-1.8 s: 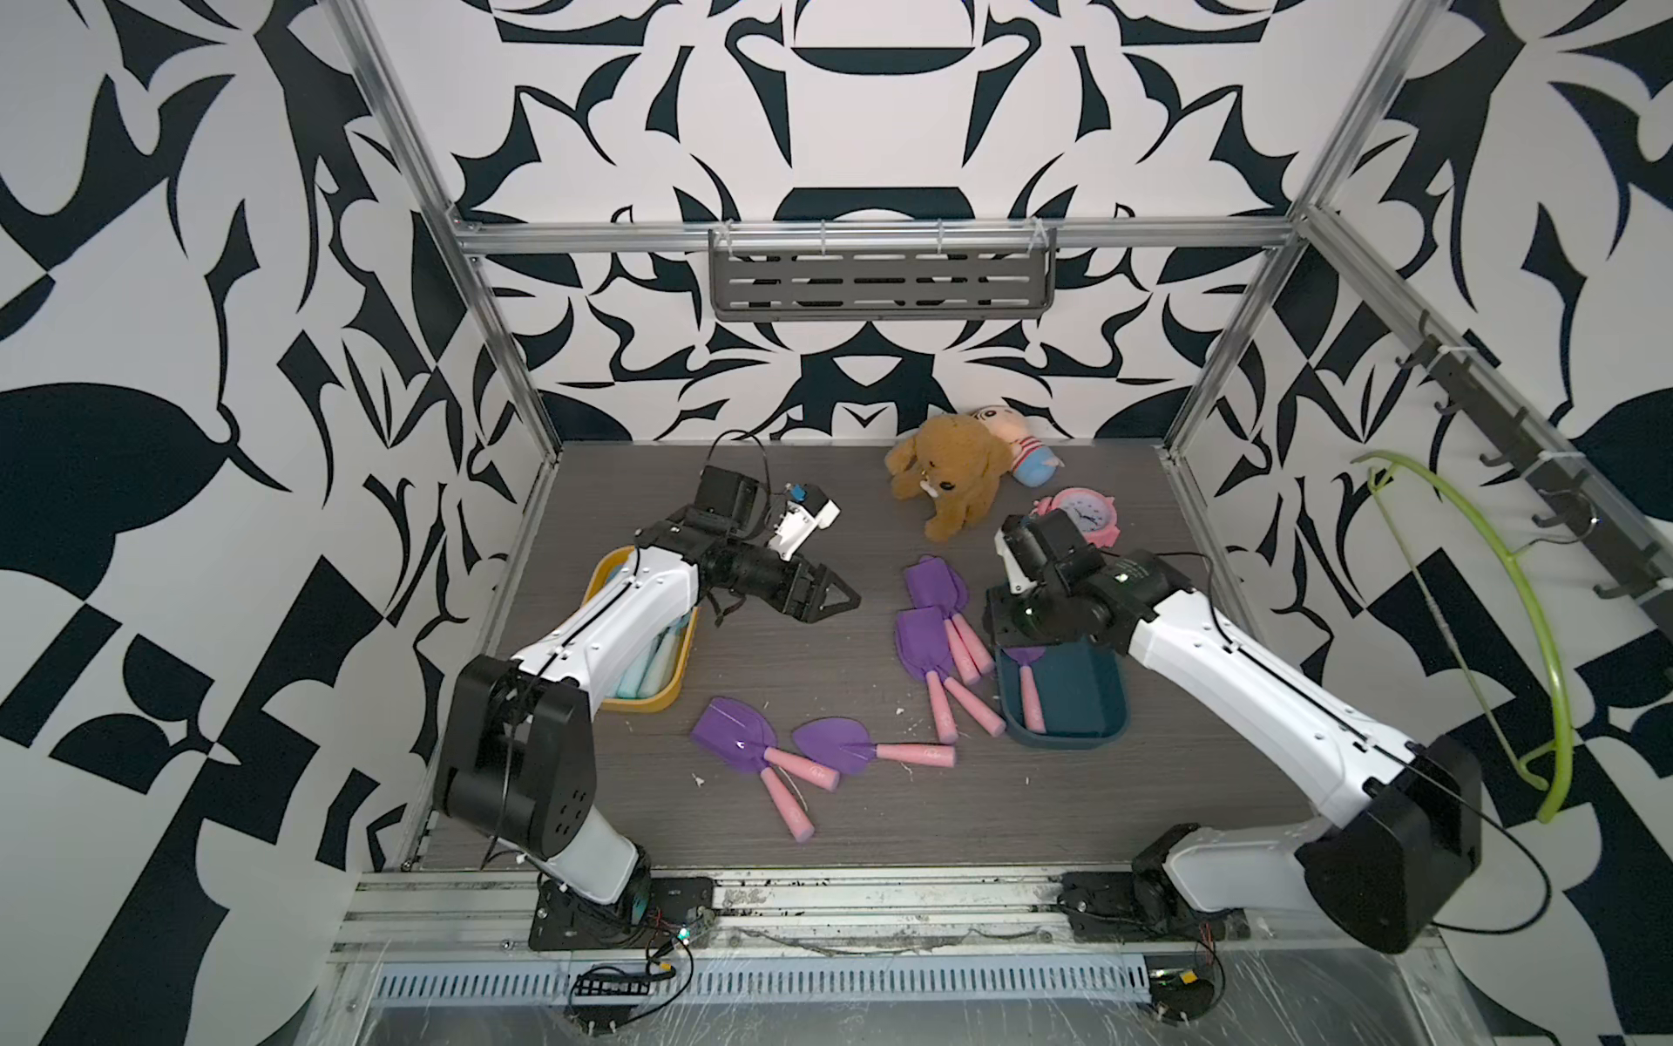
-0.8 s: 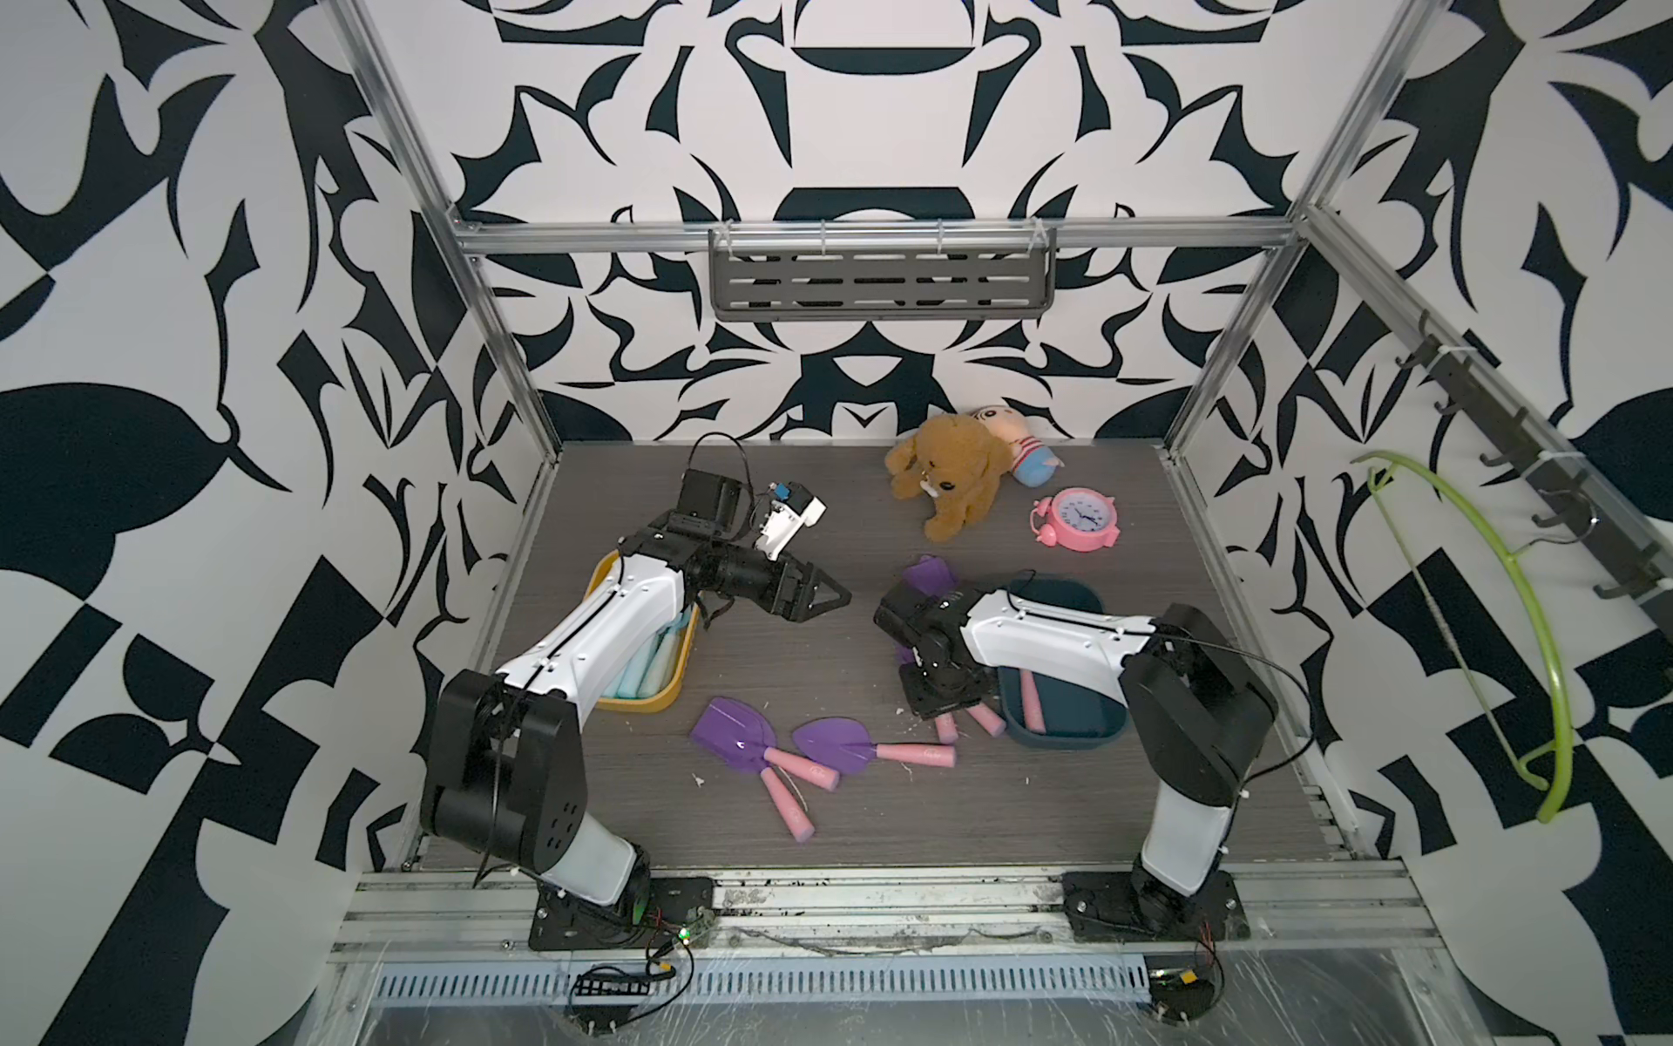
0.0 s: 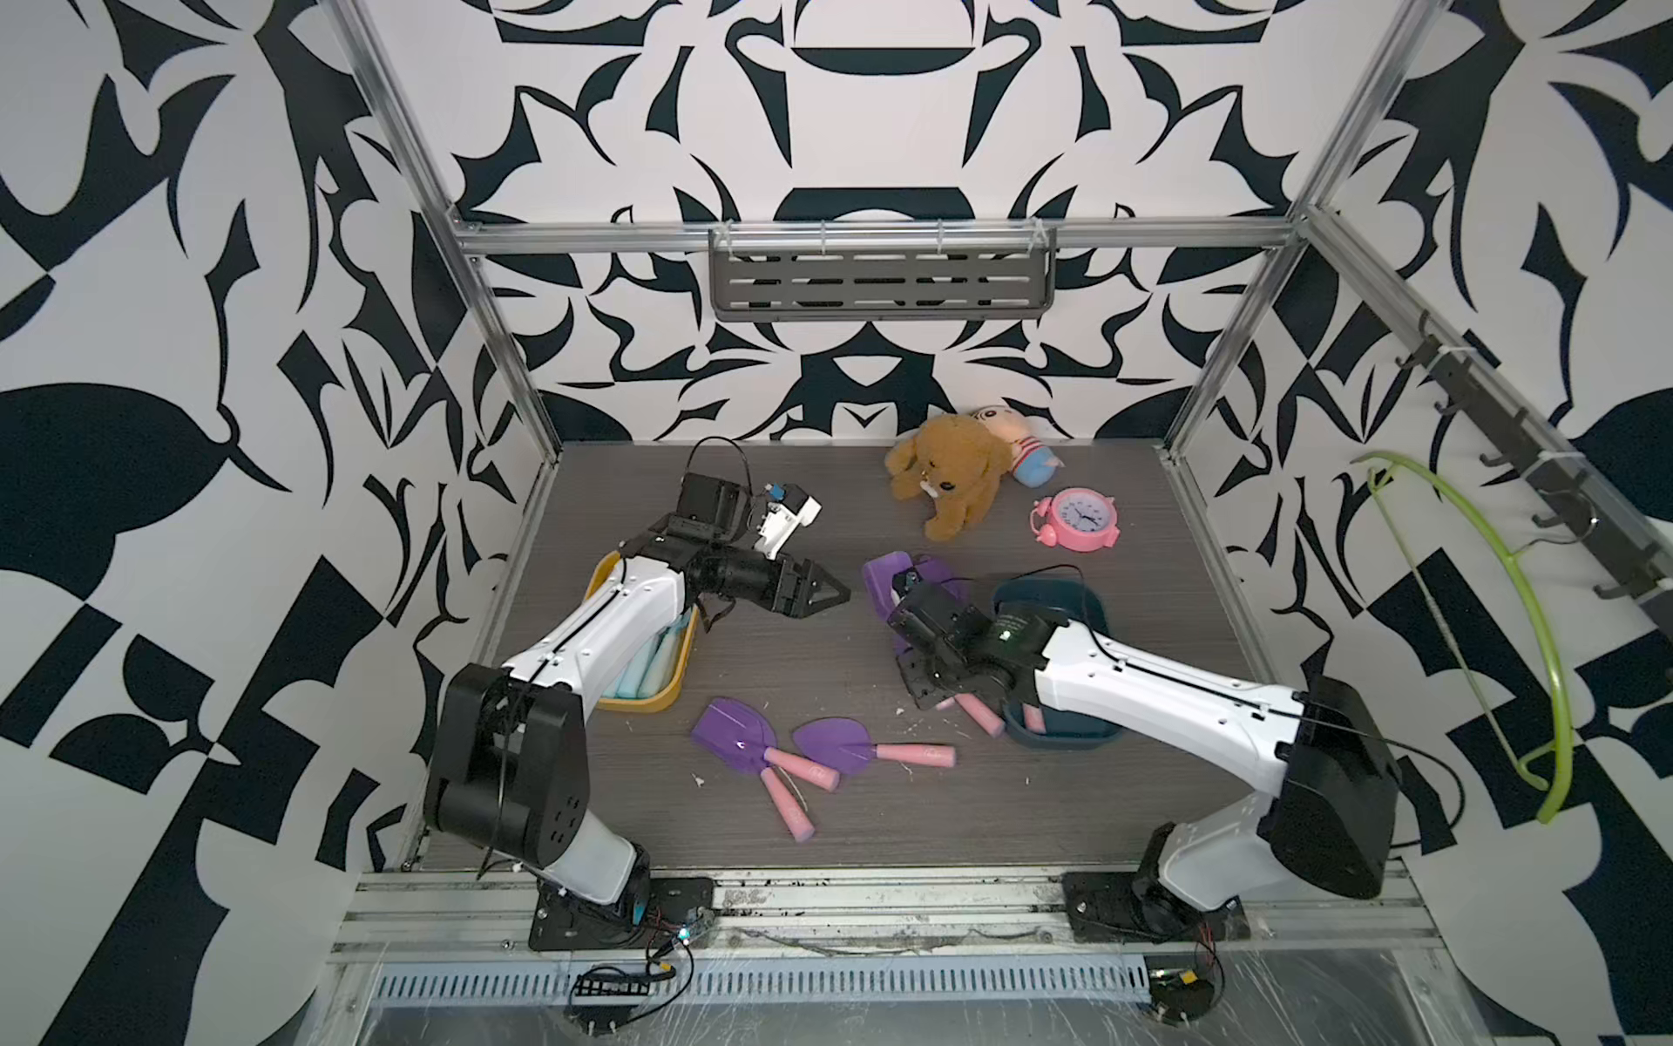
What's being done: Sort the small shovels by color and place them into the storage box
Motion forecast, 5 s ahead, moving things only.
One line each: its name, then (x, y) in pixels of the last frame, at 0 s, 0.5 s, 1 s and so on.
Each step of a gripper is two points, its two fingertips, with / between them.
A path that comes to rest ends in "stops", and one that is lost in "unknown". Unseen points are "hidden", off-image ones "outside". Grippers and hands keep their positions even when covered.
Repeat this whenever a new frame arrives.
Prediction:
purple square shovel with pink handle: (907, 612) (887, 614) (877, 613) (876, 610) (876, 609) (880, 605) (986, 608) (1048, 634) (1067, 659) stops
robot's right gripper: (916, 669)/(929, 663) (896, 669)/(908, 660) (886, 658)/(908, 641) (885, 638)/(908, 622) (880, 636)/(896, 622) (883, 627)/(892, 619) (981, 622)/(992, 619) (1054, 657)/(1065, 657) (1060, 669)/(1072, 669) (1060, 674)/(1081, 674) (1042, 661)/(1061, 664)

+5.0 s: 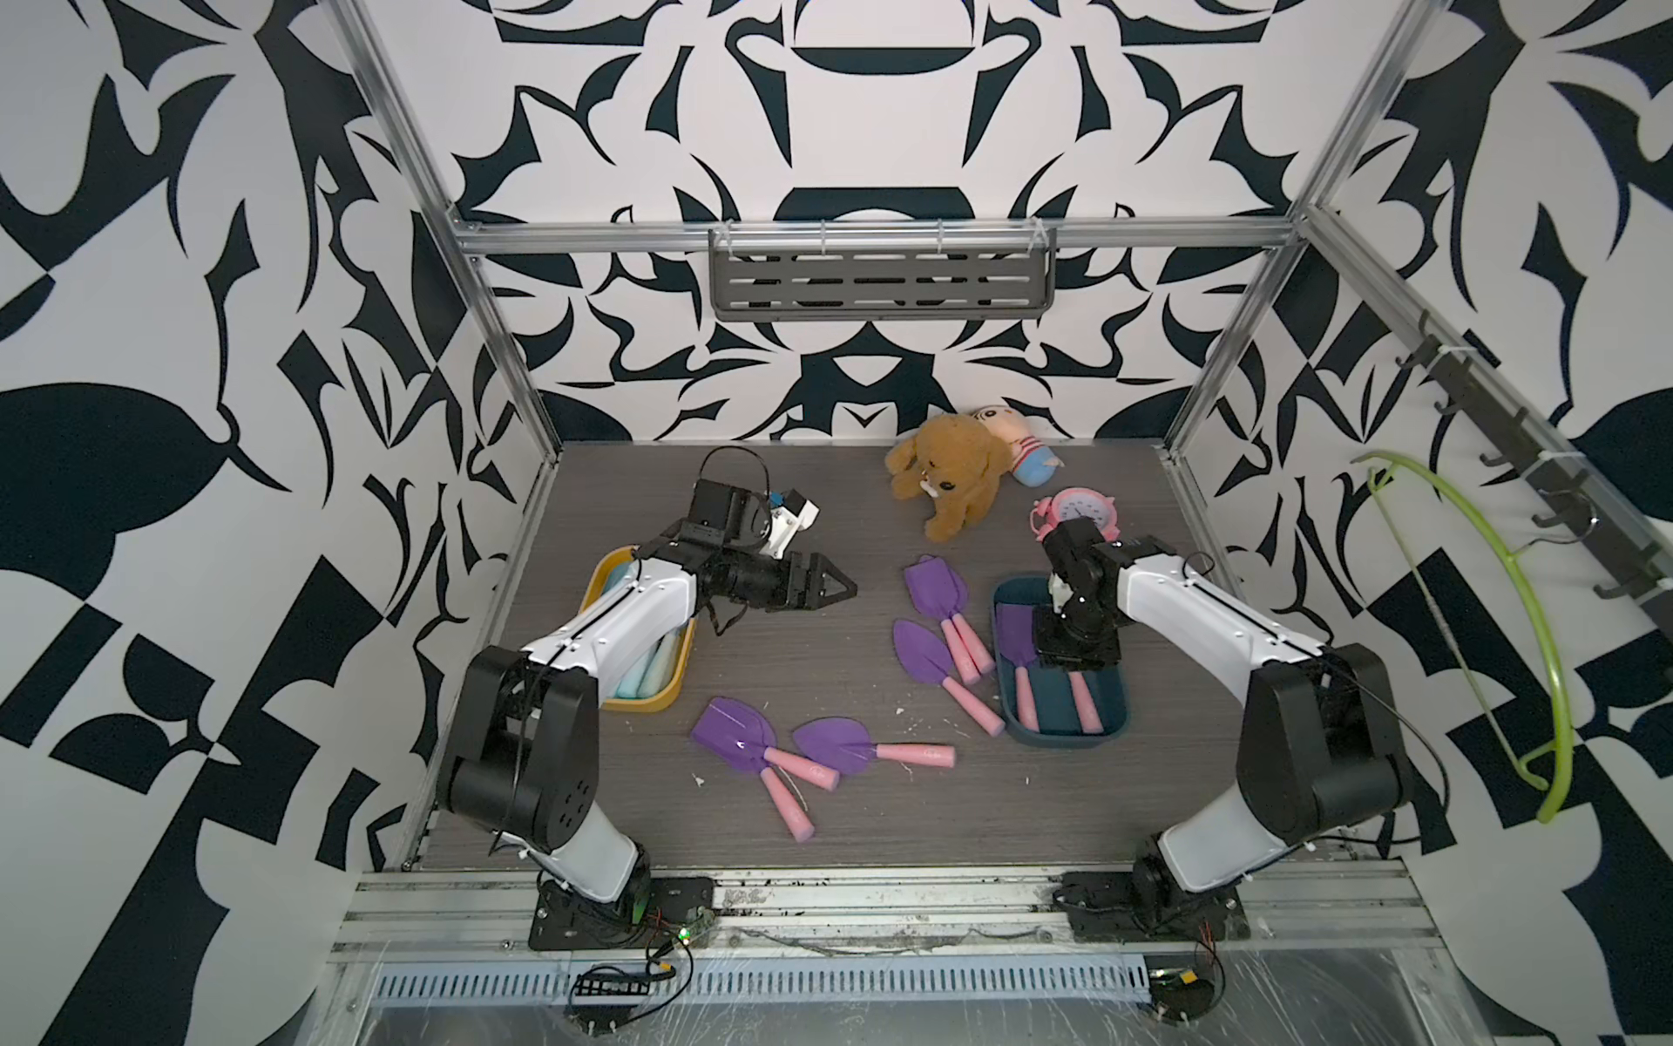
purple square shovel with pink handle: (941, 612) (941, 612) (941, 617) (941, 617) (954, 623) (1017, 652) (1041, 663) stops
robot's left gripper: (823, 594)/(854, 591) (813, 587)/(846, 589) (783, 569)/(817, 570) (784, 570)/(817, 571) (790, 572)/(822, 572) (827, 598)/(859, 602) stops
robot's right gripper: (1040, 663)/(1059, 666) (959, 617)/(978, 613) (942, 643)/(960, 639) (943, 641)/(957, 637) (944, 632)/(955, 629) (1032, 648)/(1044, 647) (1035, 677)/(1047, 676) (1037, 677)/(1054, 676) (1038, 678)/(1057, 676) (1030, 661)/(1050, 662) (1014, 684)/(1034, 686)

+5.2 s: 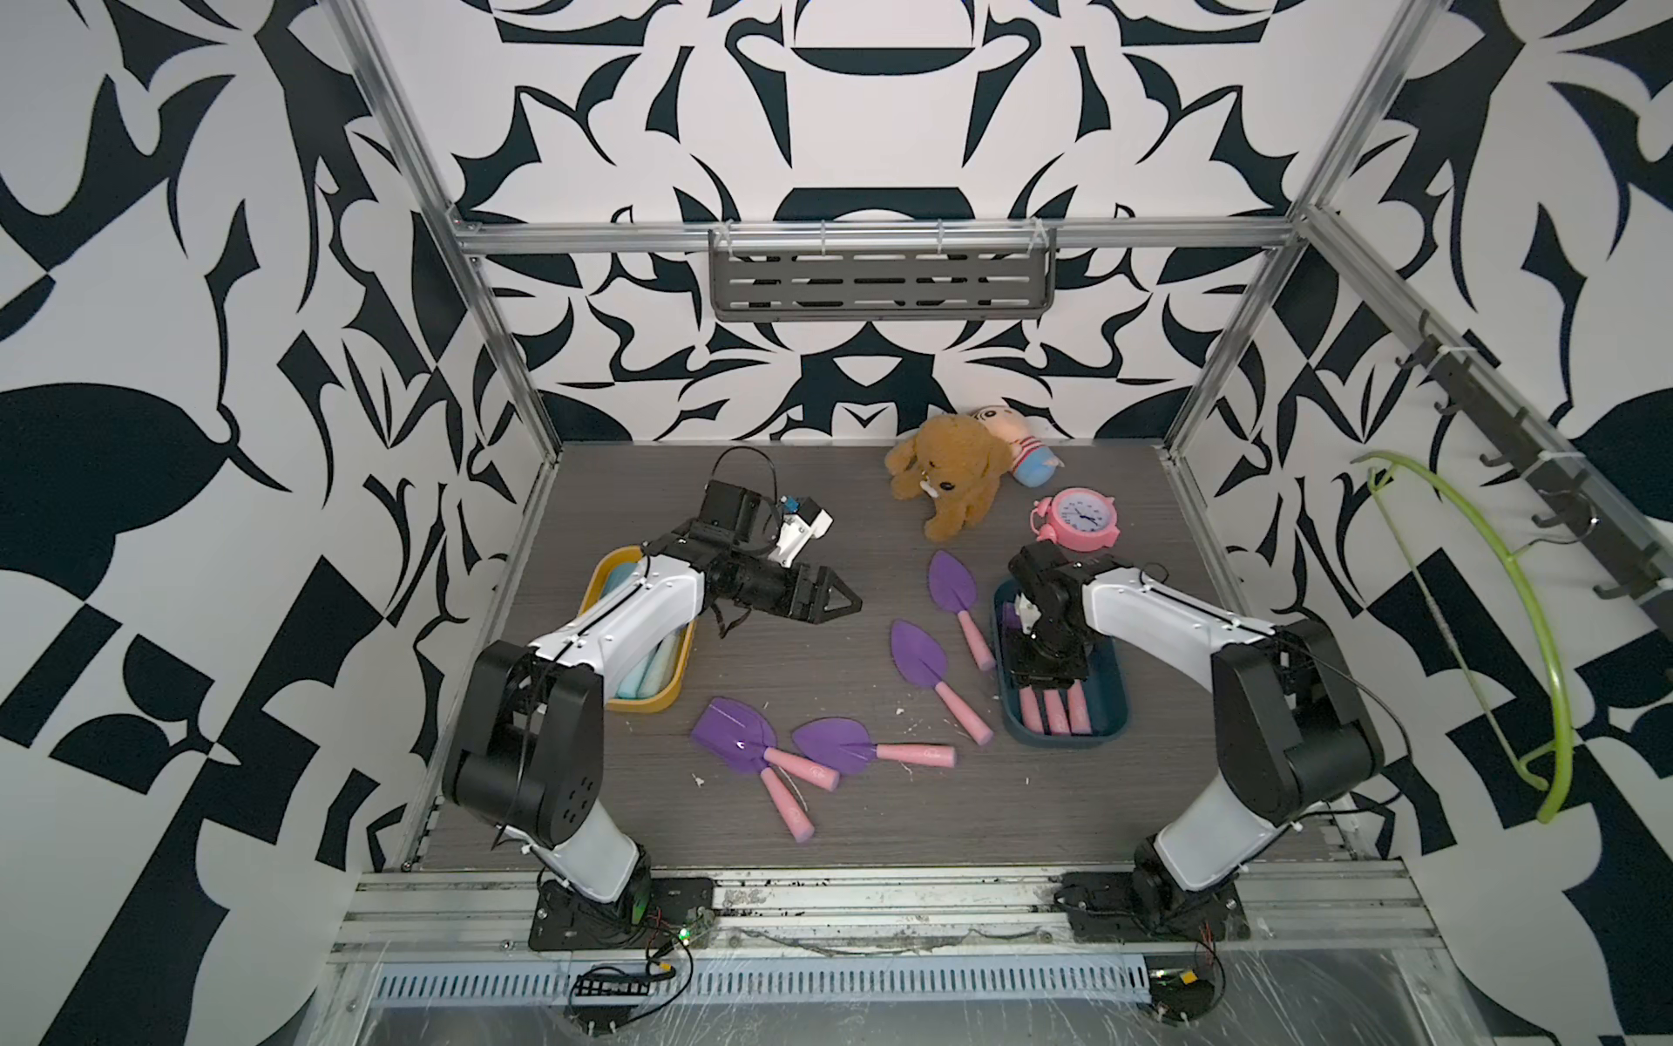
purple pointed shovel with pink handle: (959, 607) (959, 607) (959, 607) (962, 607) (960, 607) (987, 602) (1032, 598) (1066, 662) stops
robot's left gripper: (826, 600)/(857, 605) (825, 600)/(857, 606) (788, 574)/(822, 580) (779, 571)/(813, 576) (780, 571)/(813, 576) (783, 572)/(816, 577) (856, 612)/(886, 625) (868, 627)/(898, 641) (875, 629)/(902, 643) (875, 625)/(901, 642) (825, 590)/(851, 617)
robot's right gripper: (1011, 684)/(1030, 686) (1019, 648)/(1038, 649) (957, 613)/(975, 609) (959, 625)/(979, 621) (955, 631)/(971, 628) (954, 623)/(964, 621) (1032, 623)/(1045, 623) (1057, 680)/(1070, 680) (1054, 677)/(1074, 677) (1058, 656)/(1079, 657) (983, 627)/(1002, 623)

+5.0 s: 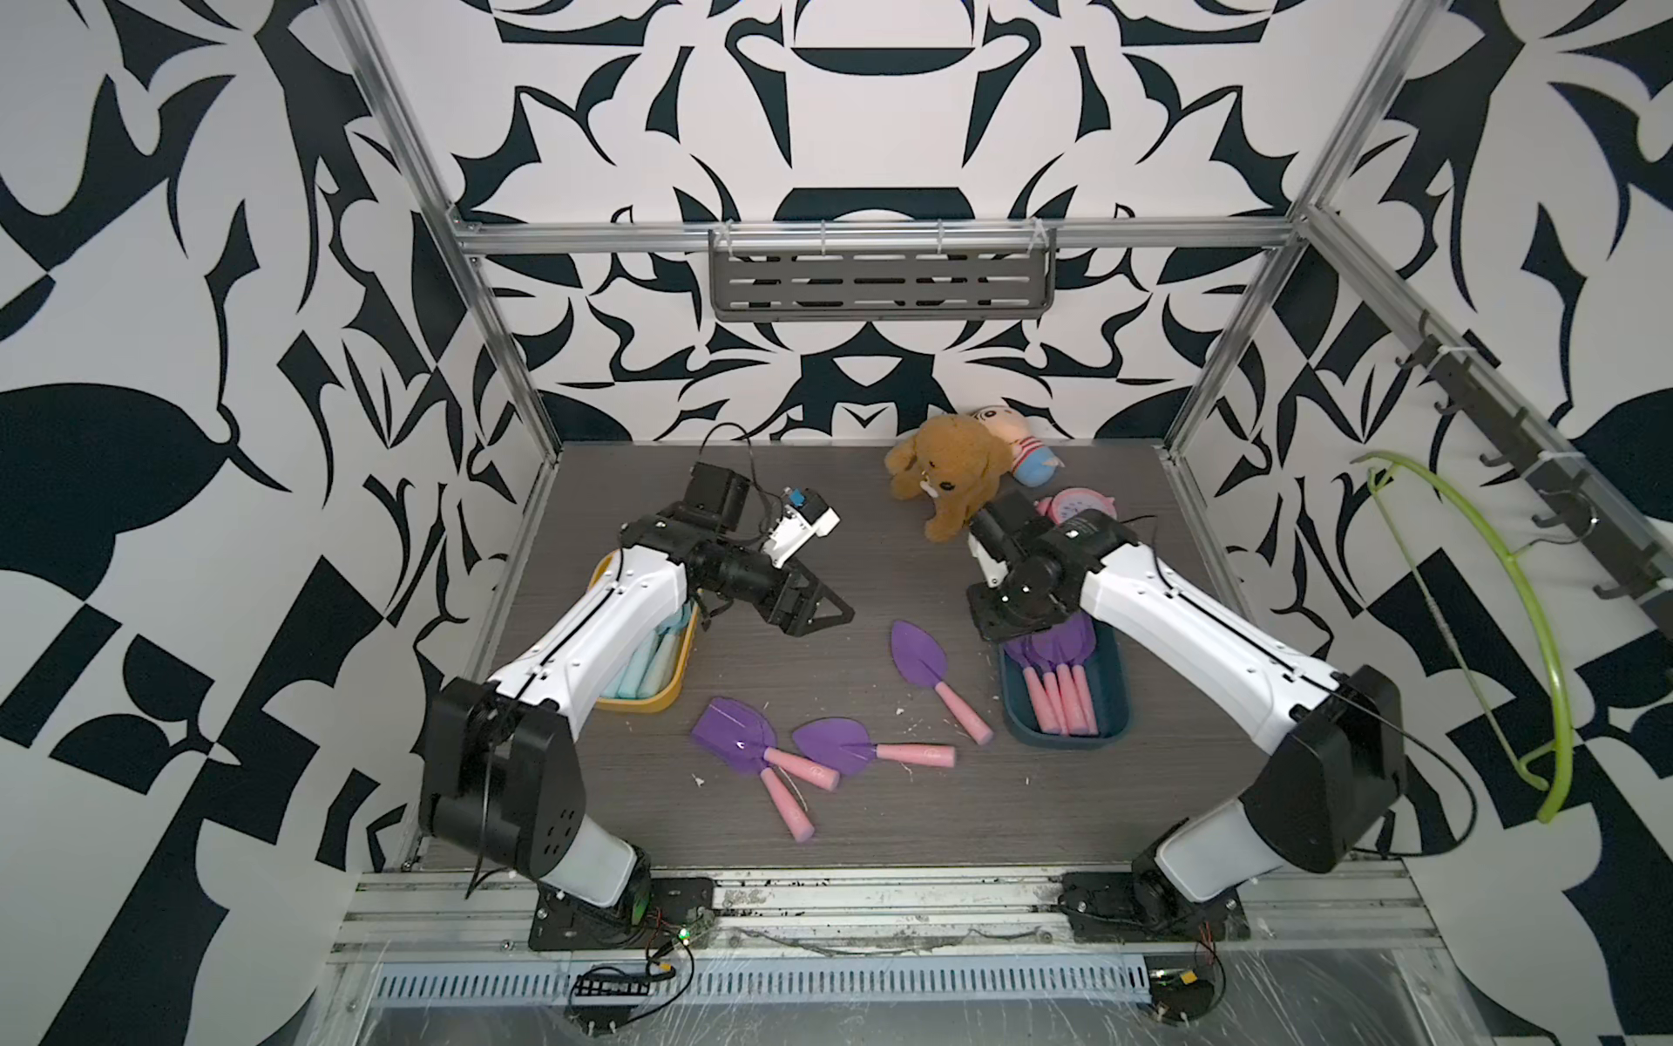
purple pointed shovel with pink handle: (936, 677) (936, 677) (937, 678) (945, 663) (966, 633) (1010, 646) (1027, 653) (1027, 656) (1028, 657) (1032, 662) (1040, 662)
robot's left gripper: (825, 590)/(852, 617) (785, 601)/(810, 622) (796, 590)/(819, 603) (797, 590)/(820, 602) (829, 591)/(853, 605) (837, 603)/(862, 618) stops
robot's right gripper: (983, 627)/(1002, 623) (949, 686)/(967, 679) (941, 700)/(959, 693) (944, 700)/(952, 697) (983, 639)/(992, 637) (1029, 664)/(1039, 665) (1017, 674)/(1032, 676) (1020, 669)/(1038, 671) (1020, 677)/(1038, 679) (1032, 694)/(1050, 695) (1044, 695)/(1064, 694)

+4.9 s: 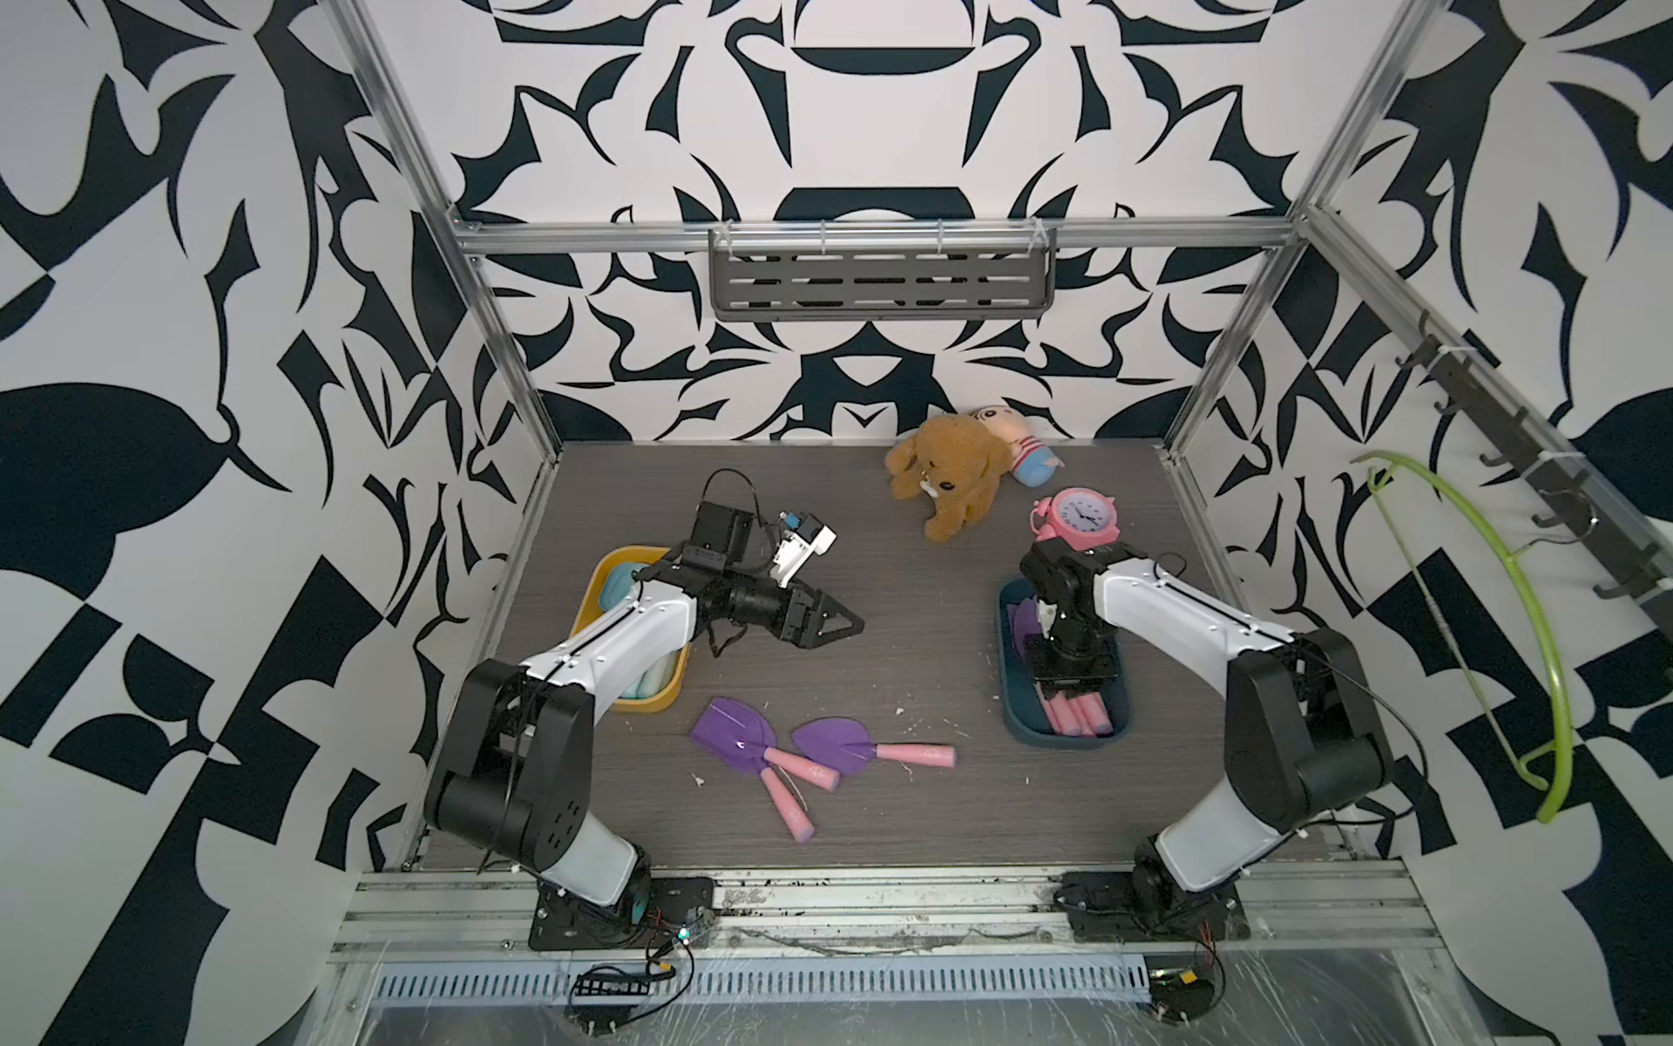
purple pointed shovel with pink handle: (865, 748) (865, 748) (865, 748) (865, 748) (865, 748) (865, 748) (865, 748) (865, 748) (867, 749) (894, 701) (938, 620)
robot's left gripper: (835, 610)/(860, 625) (835, 609)/(860, 625) (835, 609)/(860, 625) (835, 609)/(860, 626) (833, 611)/(858, 628) (809, 611)/(828, 652) (728, 680)/(737, 742) (721, 689)/(729, 751) (724, 688)/(731, 748) (732, 685)/(740, 742) (801, 594)/(810, 644)
robot's right gripper: (1044, 695)/(1063, 695) (1039, 679)/(1059, 680) (1049, 693)/(1057, 693) (1046, 699)/(1058, 699) (1041, 656)/(1059, 657) (948, 658)/(962, 650) (900, 737)/(909, 720) (894, 764)/(900, 744) (888, 766)/(894, 747) (892, 755)/(895, 744) (943, 649)/(951, 643)

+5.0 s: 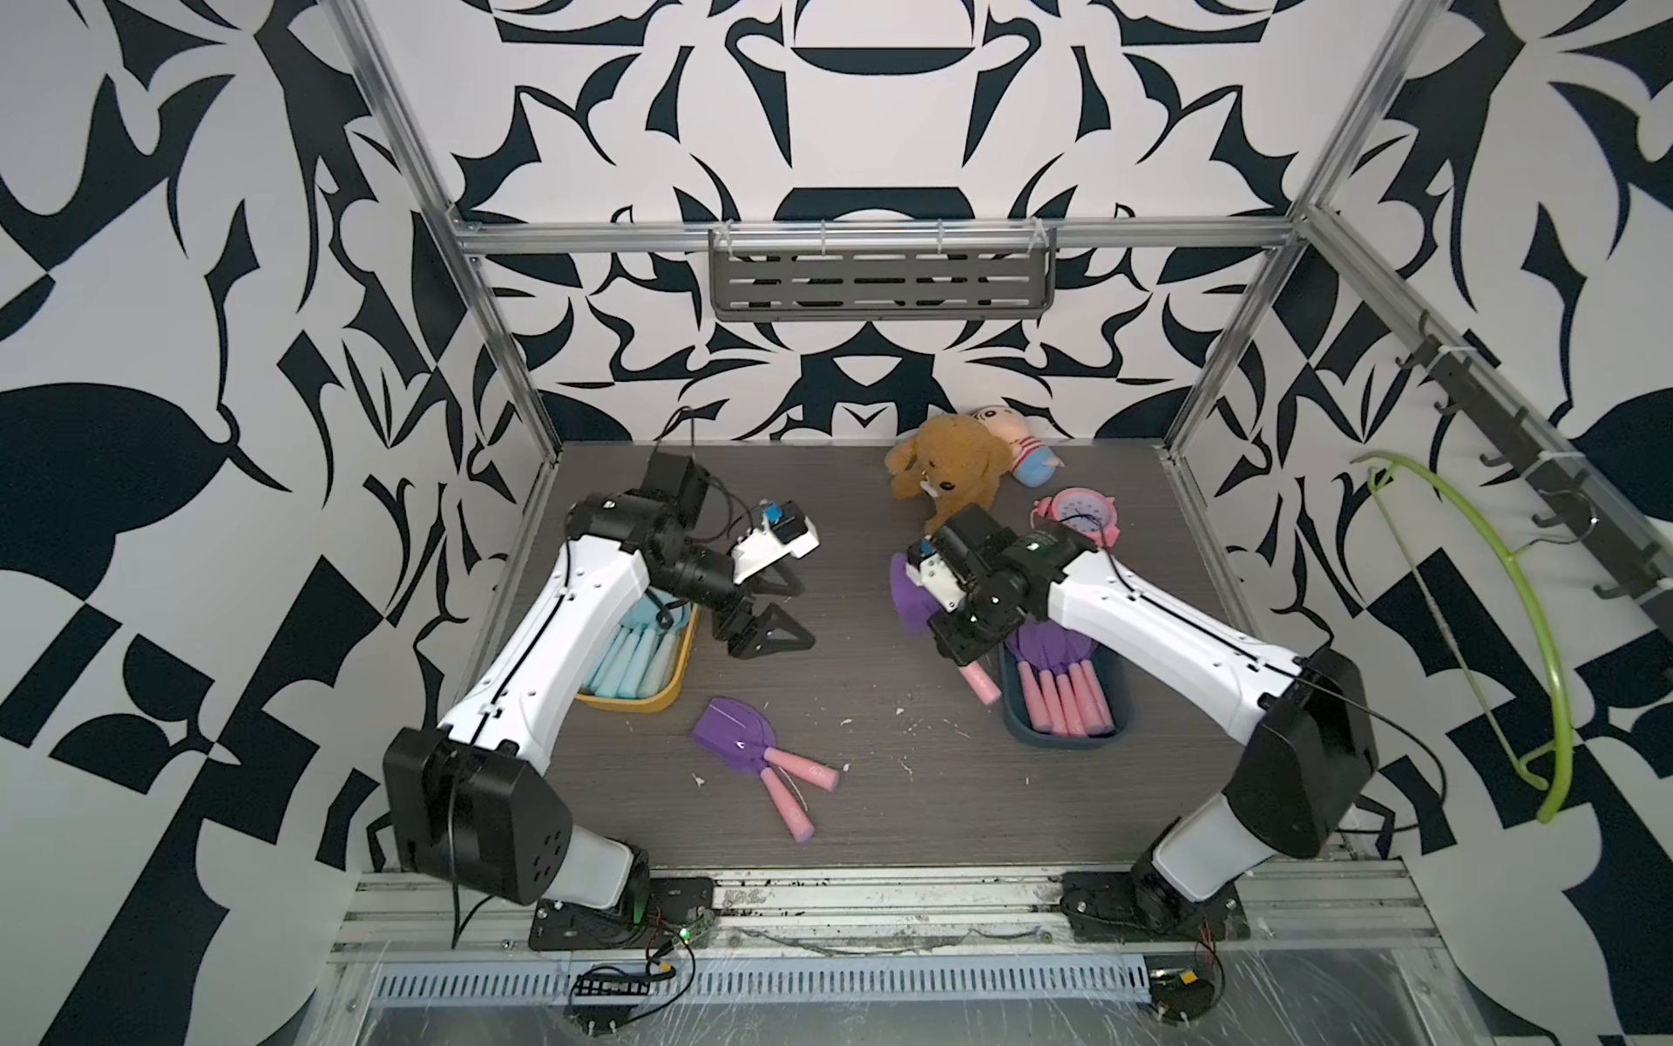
purple pointed shovel with pink handle: (938, 620) (1039, 637) (1049, 653) stops
robot's left gripper: (800, 594)/(809, 644) (857, 589)/(880, 623) (852, 608)/(875, 640) (852, 607)/(875, 639) (852, 606)/(875, 639) (809, 611)/(826, 660) (707, 650)/(731, 706) (682, 678)/(708, 732) stops
robot's right gripper: (943, 649)/(951, 643) (1044, 678)/(1055, 679) (1046, 673)/(1056, 673) (1048, 657)/(1064, 658) (1048, 659)/(1068, 660) (1012, 608)/(1031, 608) (829, 685)/(845, 672) (779, 762)/(793, 745) (786, 768)/(799, 751) stops

